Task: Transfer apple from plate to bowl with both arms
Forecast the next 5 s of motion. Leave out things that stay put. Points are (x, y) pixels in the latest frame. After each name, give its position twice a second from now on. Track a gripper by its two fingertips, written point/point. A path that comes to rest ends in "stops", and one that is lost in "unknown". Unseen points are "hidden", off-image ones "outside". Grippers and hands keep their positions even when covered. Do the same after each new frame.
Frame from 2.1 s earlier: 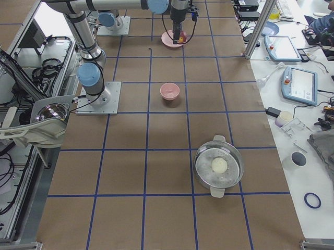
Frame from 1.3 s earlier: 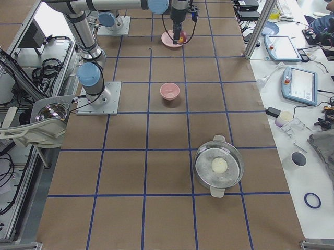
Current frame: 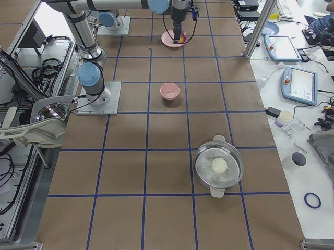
right gripper: (175, 44)/(177, 41) (178, 48)/(181, 46) (181, 53)/(184, 50) (185, 57)/(188, 54) (188, 78)/(192, 75) (186, 92)/(190, 89) (180, 100)/(184, 96) (176, 102)/(180, 99) (176, 98)/(178, 96) (177, 88)/(179, 87) (177, 78)/(180, 77)
left gripper: outside outside outside outside outside outside (178, 20)/(178, 15) (180, 25)/(180, 20) (183, 33)/(183, 28) (183, 35)/(182, 30) (182, 37)/(182, 33)

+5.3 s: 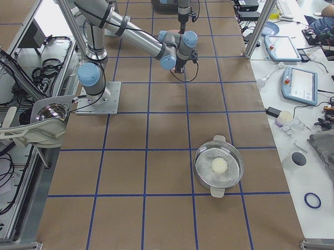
red-yellow apple: hidden hidden hidden (180, 33) (177, 44) (175, 53) (173, 61) (170, 64) (167, 67) stops
right gripper: (178, 72)/(180, 71) (179, 73)/(182, 71) (179, 74)/(183, 72) (183, 72)/(187, 69) (189, 66)/(194, 63) (193, 63)/(197, 60) (193, 63)/(197, 60) (193, 61)/(197, 58) (193, 60)/(197, 56) (193, 58)/(197, 55) (193, 57)/(196, 53)
left gripper: (182, 39)/(182, 34) (182, 35)/(182, 31) (182, 31)/(182, 27) (181, 35)/(181, 30) (178, 46)/(178, 42) (176, 55)/(175, 51) (174, 62)/(173, 58) (177, 55)/(176, 51) (181, 45)/(181, 41) outside outside

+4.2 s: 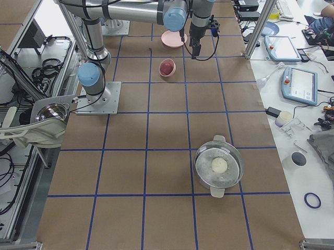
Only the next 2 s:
right gripper: (193, 59)/(197, 56) (193, 58)/(197, 54) (192, 56)/(196, 53) (192, 55)/(196, 51) (189, 49)/(193, 45)

